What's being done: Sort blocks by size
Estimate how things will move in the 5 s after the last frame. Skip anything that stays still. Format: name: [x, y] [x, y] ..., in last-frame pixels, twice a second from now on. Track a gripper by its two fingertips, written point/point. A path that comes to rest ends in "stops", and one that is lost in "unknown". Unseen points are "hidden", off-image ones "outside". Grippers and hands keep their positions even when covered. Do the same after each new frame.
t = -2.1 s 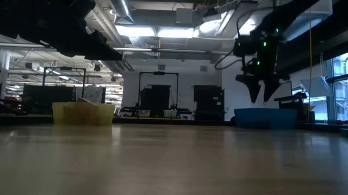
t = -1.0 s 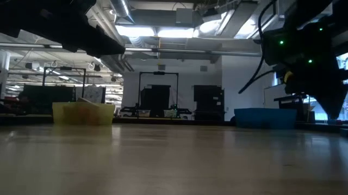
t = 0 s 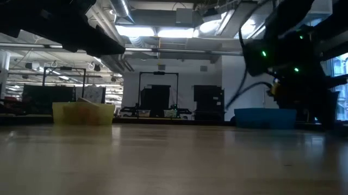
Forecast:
thin blue block: [336, 133] [326, 132] [322, 132] [321, 132] [314, 132] [298, 130] [288, 121] [282, 101] [276, 84] [260, 86] [258, 107]
robot's right gripper: [333, 130]/[333, 130] [319, 108]/[322, 107] [301, 123]/[326, 117] [305, 137]/[334, 136] [304, 137]/[318, 137] [291, 133]/[304, 134] [283, 126]/[294, 126] [278, 102]/[289, 102] [270, 84]/[280, 86] [255, 86]/[264, 86] [254, 107]/[261, 105]

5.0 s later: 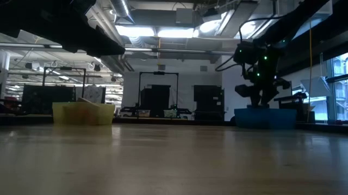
robot's right gripper: [254, 107]/[261, 105] [256, 99]/[267, 95] [262, 81]/[273, 76] [328, 93]/[346, 86] outside outside outside outside outside outside outside

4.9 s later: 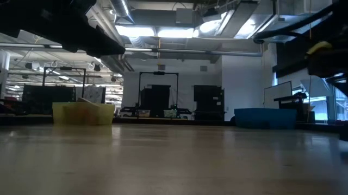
dark rectangular block: [345, 133] [299, 103] [260, 81] [253, 93] hidden hidden hidden hidden hidden hidden hidden
robot's right gripper: outside [287, 106]/[291, 106] [254, 83]/[257, 82] [249, 94]/[252, 93] [249, 107]/[255, 104] [249, 94]/[258, 89] [275, 86]/[291, 82] [342, 72]/outside outside outside outside

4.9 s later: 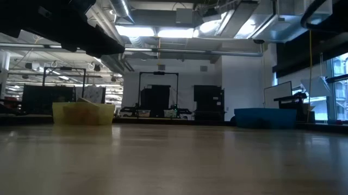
blue rectangular block: hidden hidden hidden hidden hidden hidden hidden hidden [302, 77] [274, 79] [274, 87]
robot's left gripper: [123, 49]/[116, 45] [123, 49]/[116, 45] [123, 49]/[116, 45] [122, 50]/[116, 47] [123, 50]/[116, 46] [123, 50]/[116, 46] [123, 50]/[116, 46] [123, 49]/[117, 45] [125, 42]/[119, 37] [130, 47]/[122, 42] [132, 59]/[125, 55]
robot's right gripper: outside outside outside outside outside outside outside outside [287, 82]/[290, 81] [275, 82]/[278, 80] [270, 91]/[273, 90]

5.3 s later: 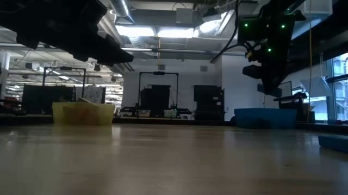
blue rectangular block: [270, 90] [265, 92] [256, 95] hidden hidden hidden hidden hidden hidden hidden hidden
robot's right gripper: [268, 93]/[270, 92] [263, 94]/[266, 93] [253, 96]/[256, 95] [263, 106]/[267, 105] [252, 104]/[263, 103] [232, 76]/[242, 79] [235, 69]/[246, 78] [254, 72]/[269, 95] [310, 68]/[331, 106] outside [314, 72]/[325, 108]

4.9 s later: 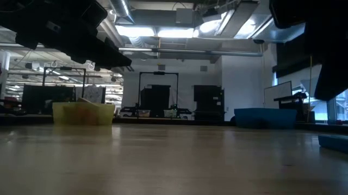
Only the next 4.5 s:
long flat blue block: [335, 143] [335, 143] [335, 143] [337, 143] [343, 141] [346, 140] [338, 140] [328, 141] [316, 119] [301, 72]
robot's left gripper: [129, 62]/[122, 58] [129, 62]/[122, 58] [128, 62]/[120, 57] [125, 49]/[114, 43] stops
robot's right gripper: [310, 55]/[324, 100] [325, 105]/[331, 124] [341, 114]/[339, 127] outside outside outside outside outside outside [313, 78]/[325, 78]

